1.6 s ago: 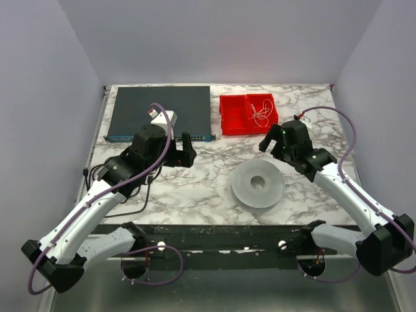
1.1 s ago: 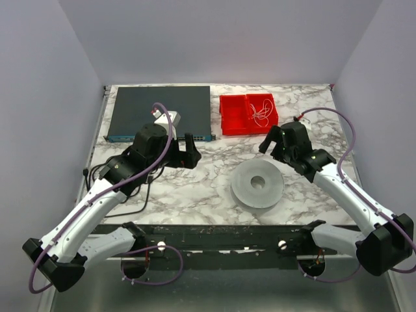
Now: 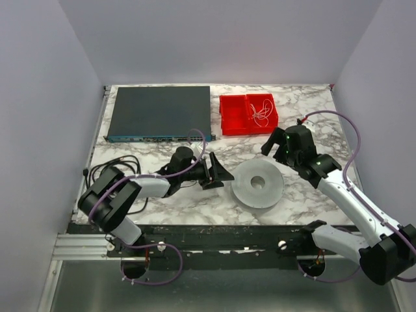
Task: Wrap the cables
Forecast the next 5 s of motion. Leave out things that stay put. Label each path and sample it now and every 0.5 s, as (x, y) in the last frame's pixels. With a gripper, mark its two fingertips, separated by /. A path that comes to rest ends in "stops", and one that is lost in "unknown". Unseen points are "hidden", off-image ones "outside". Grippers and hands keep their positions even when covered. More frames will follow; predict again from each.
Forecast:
grey-white spool: (257, 185) (260, 184) (264, 184) (225, 168) (195, 161) (186, 169) stops
robot's left gripper: (224, 184)/(233, 177) (238, 184)/(243, 180) (244, 182)/(244, 182) (227, 150)/(227, 150) (192, 161)/(192, 161) (189, 163)/(197, 163) (186, 163)/(200, 164) (186, 160)/(201, 161) (185, 141)/(204, 143) (172, 141)/(192, 142) (173, 144)/(192, 145)
robot's right gripper: (264, 148)/(284, 156) (264, 149)/(285, 158) (264, 149)/(285, 158) (266, 146)/(287, 155) (262, 146)/(282, 154) (260, 145)/(280, 153) (259, 145)/(279, 153) (257, 144)/(277, 152) (249, 118)/(267, 125) (261, 107)/(273, 113) (257, 109)/(268, 115)

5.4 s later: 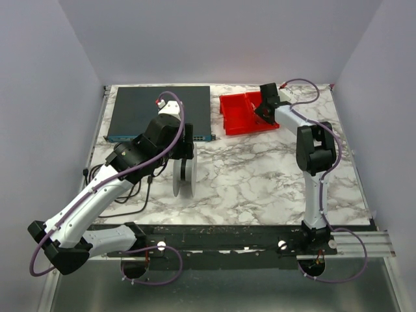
thin white cable: (262, 112) (263, 107) (266, 84) (267, 96) (259, 161) (250, 139) (242, 133) (242, 131) (238, 135) (218, 164) (232, 139)
robot's left gripper: (174, 144)/(192, 146) (174, 145)/(192, 146) (175, 145)/(193, 147) (181, 145)/(199, 147) (209, 167)/(224, 172) (232, 169)/(245, 175) (233, 153)/(246, 155) (234, 151)/(243, 152) (242, 153)/(242, 153) (233, 150)/(233, 150) (234, 138)/(234, 138)
robot's right gripper: (259, 113)/(264, 118) (265, 105)/(265, 105) (273, 79)/(273, 79) (262, 100)/(262, 100) (257, 165)/(257, 165) (249, 147)/(249, 147) (242, 141)/(242, 141) (242, 139)/(242, 139) (244, 136)/(246, 140) (259, 127)/(276, 141) (253, 130)/(263, 132)

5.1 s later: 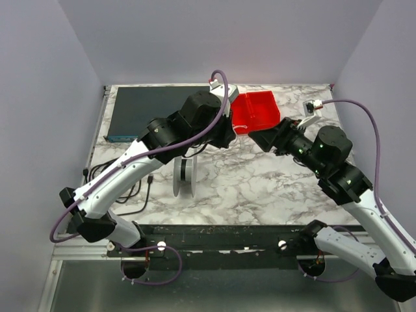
thin white cable: (235, 135) (239, 129) (237, 129) (231, 136) (216, 138) (213, 141) (214, 140) (213, 135) (212, 130) (198, 148) (190, 157)
robot's left gripper: (235, 136)/(235, 136) (240, 130)/(240, 130) (239, 129)/(239, 129) (236, 127)/(236, 127) (215, 127)/(215, 127) (212, 132)/(212, 132) (207, 136)/(207, 136) (216, 123)/(216, 123) (203, 137)/(203, 137) (188, 157)/(190, 157) (176, 161)/(183, 162)
robot's right gripper: (250, 132)/(261, 133) (237, 136)/(247, 134) (232, 135)/(241, 133) (242, 132)/(253, 132) (228, 133)/(244, 129) (216, 130)/(230, 124) (218, 121)/(228, 120) (211, 119)/(221, 119) (219, 116)/(219, 116) (197, 135)/(197, 135) (197, 137)/(197, 137)

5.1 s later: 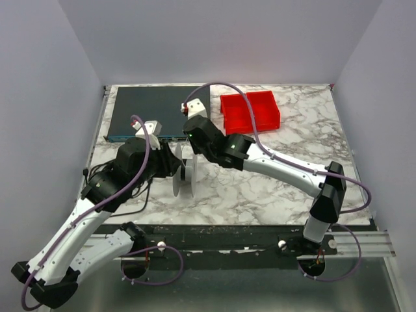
grey-white spool: (185, 170) (185, 170) (185, 170) (184, 170) (184, 169) (184, 171) (179, 162) (170, 141) (171, 134) (174, 129) (174, 124)
thin white cable: (188, 158) (185, 162) (186, 161) (186, 160) (187, 159) (196, 158) (200, 154) (192, 147) (186, 144) (180, 139) (178, 138)
robot's left gripper: (172, 161)/(180, 161) (165, 164)/(179, 163) (169, 162)/(183, 160) (172, 163)/(181, 162) (175, 162)/(175, 162) (174, 164)/(174, 164) (167, 152)/(167, 152) (155, 133)/(155, 133) (156, 123)/(156, 123) (158, 120)/(158, 120) (158, 116)/(158, 116)
robot's right gripper: (195, 138)/(195, 138) (193, 143)/(193, 143) (193, 143)/(193, 143) (192, 143)/(192, 143) (192, 143)/(192, 143) (189, 146)/(201, 141) (203, 138)/(217, 133) (210, 146)/(223, 141) (193, 164)/(204, 155) (186, 163)/(197, 154) (186, 164)/(186, 164)

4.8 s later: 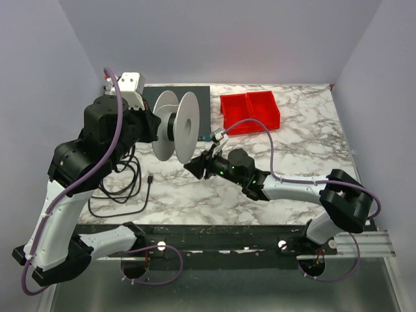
grey-white spool: (176, 127) (173, 119) (177, 121) (182, 143) (189, 155) (189, 157) (189, 153) (187, 137) (185, 129) (184, 118) (181, 113)
thin white cable: (177, 138) (180, 140) (182, 145) (189, 146) (196, 149) (202, 147) (204, 145) (195, 137) (191, 132) (190, 125) (190, 126)
robot's left gripper: (159, 119)/(159, 119) (157, 114)/(157, 114) (162, 110)/(162, 110) (174, 124)/(174, 124) (185, 135)/(185, 135) (187, 139)/(187, 139) (183, 134)/(183, 134) (175, 118)/(175, 118) (171, 108)/(171, 108) (168, 98)/(168, 98) (167, 94)/(167, 94)
robot's right gripper: (185, 164)/(191, 160) (180, 173)/(180, 173) (181, 178)/(181, 178) (197, 148)/(197, 148) (209, 135)/(209, 135) (219, 132)/(219, 132) (225, 135)/(227, 134) (212, 138)/(214, 137) (200, 139)/(209, 136) (193, 139)/(206, 135) (191, 150)/(198, 148)

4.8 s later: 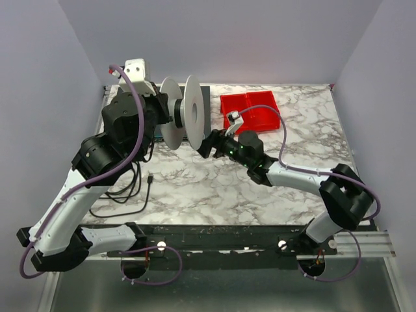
grey-white spool: (182, 113) (181, 112) (183, 114) (189, 145) (195, 161) (199, 156) stops
thin white cable: (188, 122) (192, 131) (187, 127) (192, 153) (197, 167) (200, 165) stops
robot's left gripper: (166, 94)/(166, 94) (165, 93)/(165, 93) (167, 96)/(167, 96) (181, 133)/(181, 133) (186, 143)/(186, 143) (189, 136)/(189, 136) (191, 136)/(191, 136) (188, 137)/(199, 136) (183, 143)/(199, 142) (184, 163)/(200, 163) (187, 163)/(199, 163)
robot's right gripper: (192, 145)/(204, 141) (191, 154)/(191, 154) (198, 167)/(198, 166) (205, 181)/(206, 181) (208, 189)/(208, 189) (208, 190)/(208, 190) (208, 188)/(208, 188) (209, 188)/(209, 188) (207, 188)/(207, 188) (205, 186)/(205, 186) (203, 183)/(203, 183)

